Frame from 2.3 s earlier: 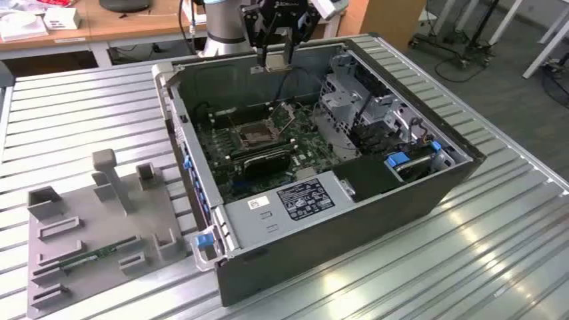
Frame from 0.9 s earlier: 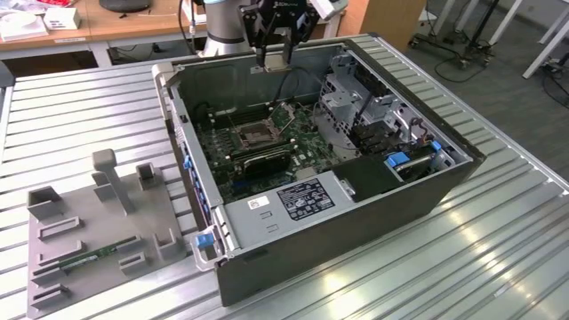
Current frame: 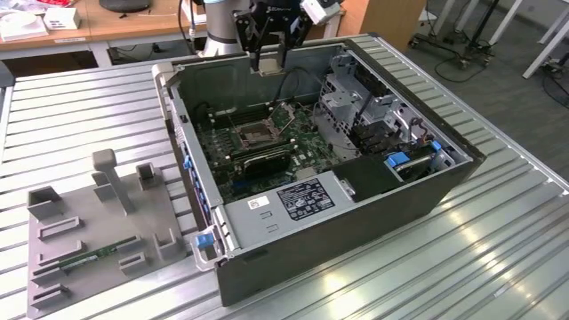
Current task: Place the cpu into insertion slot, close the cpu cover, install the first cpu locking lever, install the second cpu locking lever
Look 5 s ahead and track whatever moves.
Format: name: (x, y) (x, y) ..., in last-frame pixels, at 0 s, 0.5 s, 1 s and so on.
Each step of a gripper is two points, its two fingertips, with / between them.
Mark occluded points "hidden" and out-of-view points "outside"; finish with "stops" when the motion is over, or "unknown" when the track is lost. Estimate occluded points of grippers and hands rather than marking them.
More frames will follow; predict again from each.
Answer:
silver square CPU: (268, 66) (268, 68) (268, 71) (267, 76) (266, 80) (266, 83) (265, 86) (265, 89) stops
gripper: (278, 72)/(256, 76) (277, 74)/(256, 78) (277, 78)/(256, 82) (276, 82)/(255, 86) (275, 85)/(254, 89) (274, 89)/(254, 93) (274, 92)/(254, 97) stops

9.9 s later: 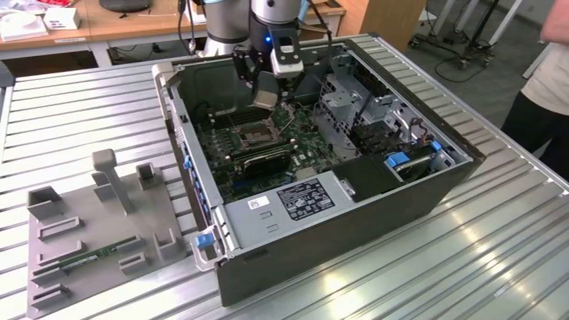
gripper: (278, 107)/(258, 102) (278, 109)/(258, 102) (279, 110)/(260, 103) (279, 112)/(261, 103) (279, 113)/(262, 103) (279, 115)/(263, 104) (279, 116)/(264, 105) (278, 117)/(265, 105) stops

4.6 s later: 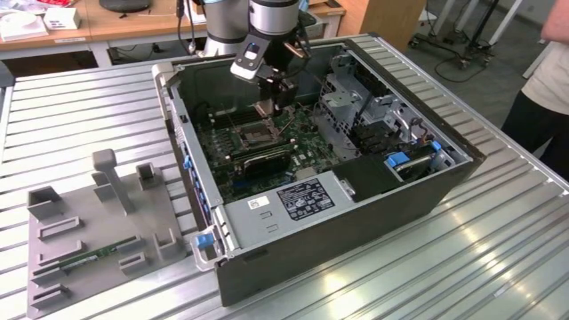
silver square CPU: (266, 108) (265, 108) (264, 109) (262, 109) (262, 111) (261, 112) (261, 113) (261, 114) (260, 116) stops
gripper: (277, 120)/(267, 106) (276, 121)/(267, 107) (276, 121)/(266, 107) (274, 122)/(265, 108) (274, 122)/(265, 109) (273, 124)/(264, 110) (272, 126)/(263, 112) (271, 127)/(262, 114) (270, 129)/(262, 115) stops

